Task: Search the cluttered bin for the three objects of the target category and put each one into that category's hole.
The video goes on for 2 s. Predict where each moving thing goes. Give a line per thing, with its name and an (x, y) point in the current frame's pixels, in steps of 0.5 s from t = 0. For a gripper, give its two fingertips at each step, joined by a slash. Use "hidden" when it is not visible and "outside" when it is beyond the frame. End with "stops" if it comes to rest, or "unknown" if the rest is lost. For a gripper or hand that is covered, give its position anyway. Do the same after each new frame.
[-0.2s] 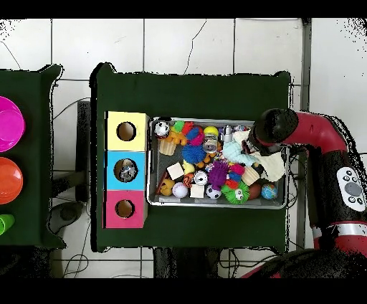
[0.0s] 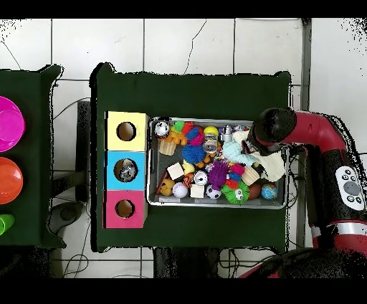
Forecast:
cream and pale blue cloth: (256, 156) (256, 155) (254, 155) (251, 152) (248, 149)
gripper: (247, 150)/(255, 146) (251, 148)/(251, 148) (250, 148)/(251, 147) (252, 154)/(252, 154) (239, 140)/(239, 140)

